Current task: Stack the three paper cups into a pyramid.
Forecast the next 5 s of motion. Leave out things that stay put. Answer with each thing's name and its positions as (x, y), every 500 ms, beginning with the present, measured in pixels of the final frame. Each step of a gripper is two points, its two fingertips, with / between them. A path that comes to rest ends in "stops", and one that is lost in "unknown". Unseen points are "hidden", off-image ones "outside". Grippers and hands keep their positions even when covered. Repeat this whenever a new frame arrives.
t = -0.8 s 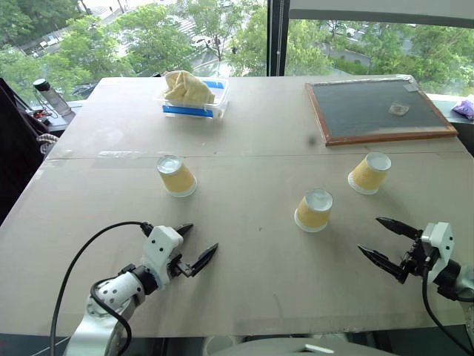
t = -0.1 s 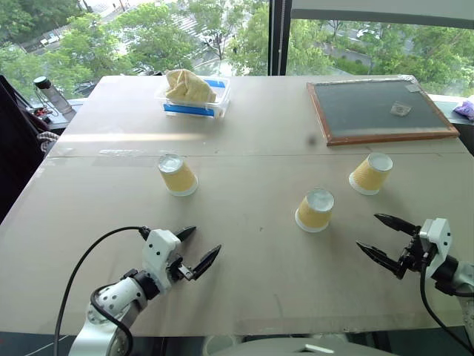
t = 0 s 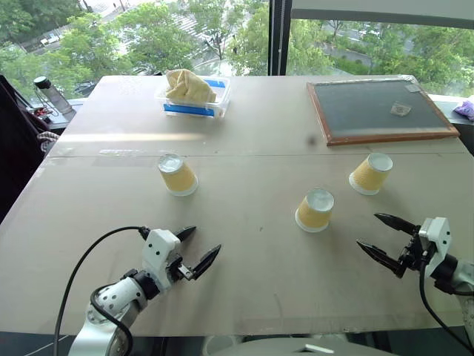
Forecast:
yellow paper cup: (314, 211) (314, 211) (314, 211) (294, 195) (270, 179) (253, 170) stops
yellow paper cup: (370, 174) (370, 174) (370, 174) (368, 172) (369, 172) (374, 173) (374, 174) (370, 173) (365, 172) (330, 171) (292, 173)
left gripper: (196, 226)/(221, 245) (211, 213)/(230, 242) (226, 206)/(239, 243) (221, 203)/(236, 238) (211, 193)/(231, 222) (207, 177)/(229, 203) (230, 167)/(250, 195) (242, 166)/(261, 196) (255, 166)/(271, 198) (234, 180)/(255, 209) (212, 191)/(236, 217)
right gripper: (373, 214)/(356, 240) (344, 197)/(327, 225) (325, 187)/(309, 214) (299, 171)/(283, 194) (287, 160)/(269, 183) (290, 156)/(271, 181) (332, 150)/(310, 170) (352, 151)/(330, 165) (372, 152)/(350, 159) (342, 151)/(320, 159) (300, 151)/(279, 164)

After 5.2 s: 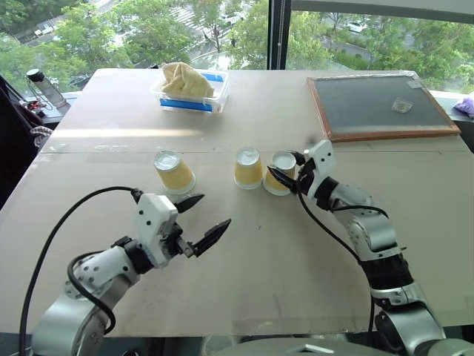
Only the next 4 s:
yellow paper cup: (175, 173) (175, 173) (175, 173) (175, 173) (175, 171) (190, 161) (258, 111) (271, 136) (270, 141)
left gripper: (205, 194)/(231, 219) (194, 189)/(223, 210) (183, 184)/(215, 201) (159, 168)/(194, 178) (152, 158)/(185, 163) (172, 149)/(200, 151) (247, 92)/(270, 104) (267, 113)/(284, 132) (266, 120)/(282, 138)
right gripper: (286, 151)/(267, 166) (291, 145)/(269, 163) (295, 139)/(271, 160) (309, 161)/(290, 192) (318, 177)/(302, 214) (324, 178)/(307, 216) (353, 183)/(330, 216) (364, 181)/(335, 213) (363, 177)/(335, 209)

